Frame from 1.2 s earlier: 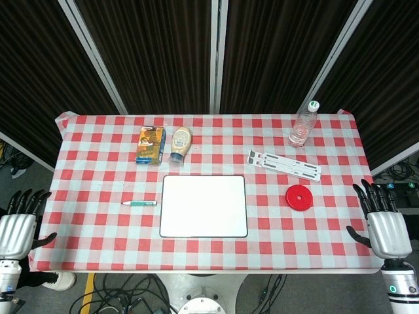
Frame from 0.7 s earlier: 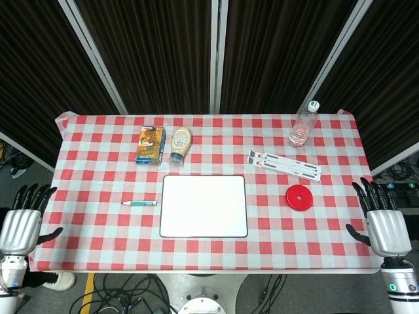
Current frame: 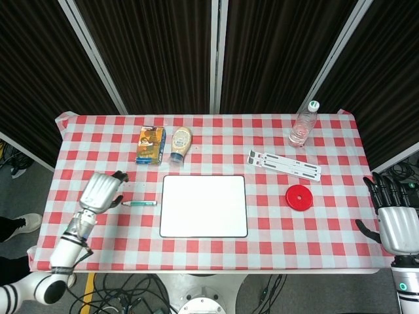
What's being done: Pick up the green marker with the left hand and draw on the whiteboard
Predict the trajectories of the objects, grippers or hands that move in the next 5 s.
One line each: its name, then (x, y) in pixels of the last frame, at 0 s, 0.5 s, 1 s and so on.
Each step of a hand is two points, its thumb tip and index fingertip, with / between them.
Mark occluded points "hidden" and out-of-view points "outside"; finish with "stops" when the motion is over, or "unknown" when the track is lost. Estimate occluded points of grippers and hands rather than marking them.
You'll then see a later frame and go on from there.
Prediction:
green marker: (139, 203) (139, 203) (139, 203) (139, 203) (141, 201) (161, 196) (188, 194) (193, 196) (206, 198) (211, 199) (197, 201)
left robot hand: (122, 197)/(127, 179) (146, 204)/(153, 189) (148, 205)/(154, 193) (148, 205)/(153, 195) (151, 202)/(154, 194) (170, 197)/(171, 187) (196, 196)/(198, 186) (201, 198)/(203, 189) (214, 200)/(216, 190) (219, 201)/(221, 192) (204, 203)/(206, 194)
right robot hand: (357, 220)/(364, 177) (360, 224)/(368, 180) (361, 225)/(370, 182) (362, 226)/(371, 183) (362, 226)/(373, 183) (364, 227)/(374, 184) (365, 229)/(375, 185) (365, 231)/(376, 187) (370, 233)/(380, 189) (372, 233)/(381, 190) (366, 232)/(376, 189)

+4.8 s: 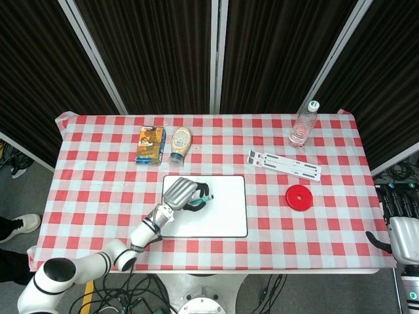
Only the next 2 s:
green marker: (197, 201) (199, 201) (204, 200) (167, 191) (146, 186)
left robot hand: (205, 203)/(207, 194) (206, 203)/(208, 193) (213, 202)/(215, 193) (173, 194)/(178, 185) (147, 190)/(156, 168)

